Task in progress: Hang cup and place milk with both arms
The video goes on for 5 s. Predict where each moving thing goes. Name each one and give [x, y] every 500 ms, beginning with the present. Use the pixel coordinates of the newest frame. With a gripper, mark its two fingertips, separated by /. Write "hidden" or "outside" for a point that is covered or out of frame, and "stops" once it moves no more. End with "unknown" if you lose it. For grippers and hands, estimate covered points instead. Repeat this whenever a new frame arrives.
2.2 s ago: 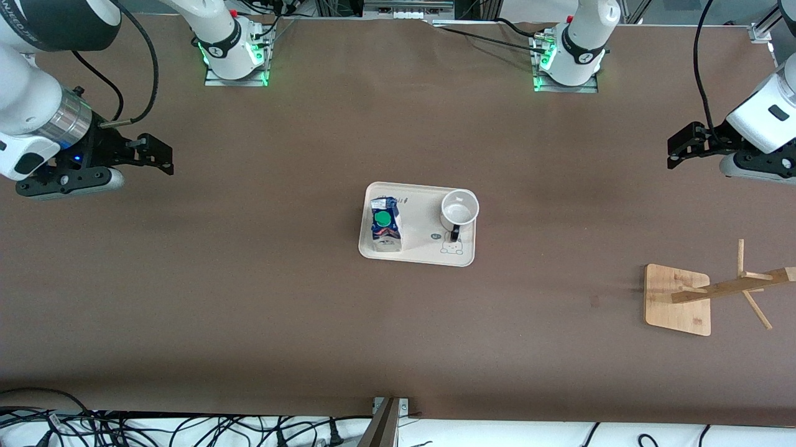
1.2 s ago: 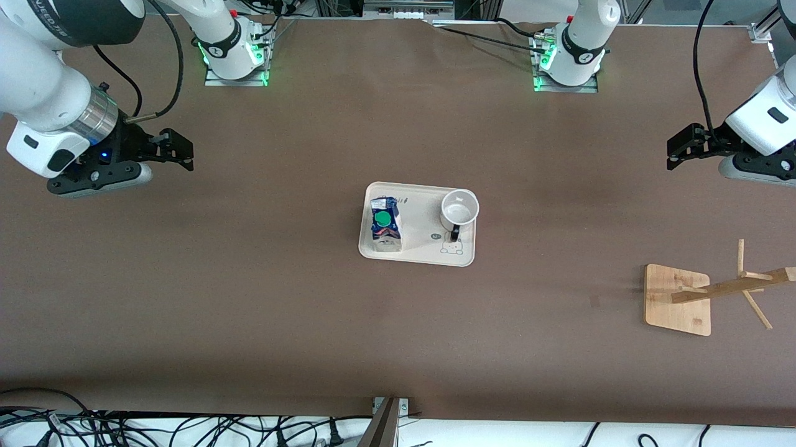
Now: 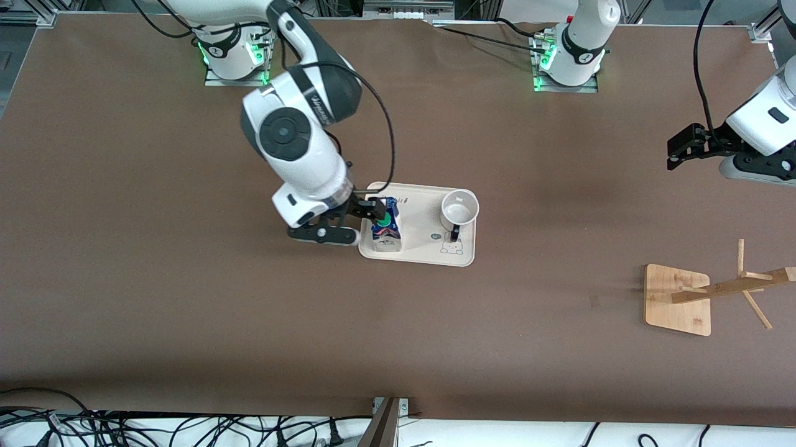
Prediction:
blue and white milk carton: [386, 223] [386, 223] [383, 225] [357, 230] [293, 236] [229, 237] [218, 238] stops
robot's left gripper: [671, 166]/[724, 174] [671, 166]/[724, 174] [671, 166]/[724, 174] [671, 166]/[724, 174] [672, 166]/[724, 174] [663, 167]/[714, 176] [594, 176]/[636, 185] [469, 191]/[506, 202] [438, 201]/[472, 211] [427, 200]/[460, 204] [435, 203]/[450, 206]
robot's right gripper: [336, 214]/[375, 218] [362, 209]/[400, 214] [373, 209]/[401, 212] [364, 217]/[378, 219] [287, 223]/[296, 223] [208, 231]/[219, 229] [204, 232]/[215, 230] [206, 237]/[221, 234] [170, 237]/[208, 229] [122, 205]/[168, 196] [98, 175]/[147, 167]

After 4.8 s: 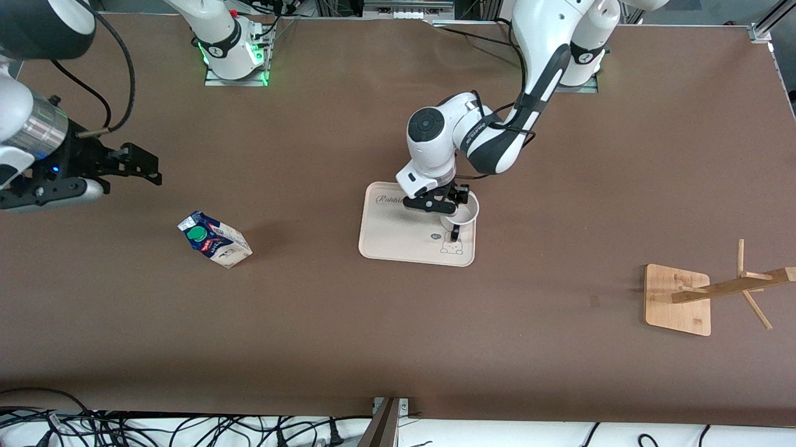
white smiley mug with black handle: [459, 212] [459, 212] [480, 219] [523, 227] [604, 243] [679, 258] [720, 260] [729, 264] [736, 281] [743, 298] [733, 287]
robot's left gripper: [430, 200]/[456, 204] [439, 207]/[442, 207] [439, 219]/[441, 219] [488, 217]/[490, 217] [582, 237]/[584, 237] [661, 248]/[664, 248] [703, 249]/[705, 249] [719, 245]/[721, 246] [730, 245]/[732, 245] [720, 244]/[740, 246] [712, 239]/[756, 245]
robot's right gripper: [108, 188]/[156, 180] [93, 178]/[143, 171] [96, 186]/[146, 180] [101, 187]/[151, 180] stops

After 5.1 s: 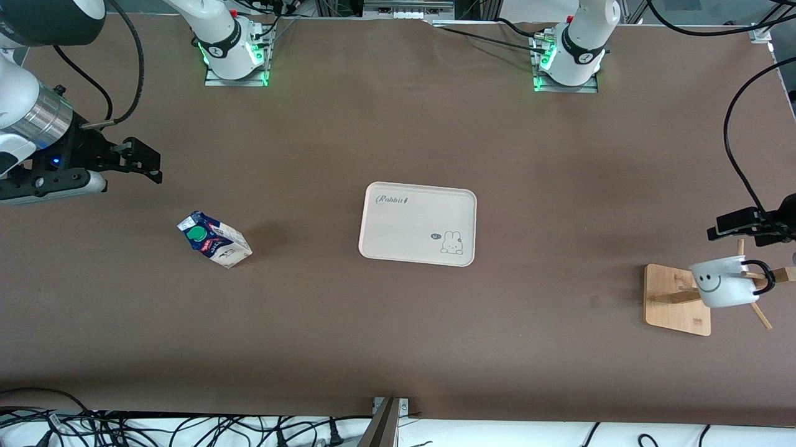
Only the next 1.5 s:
robot's left gripper: [710, 236]/[754, 241] [700, 212]/[749, 221] [673, 203]/[724, 210] [673, 175]/[726, 180]

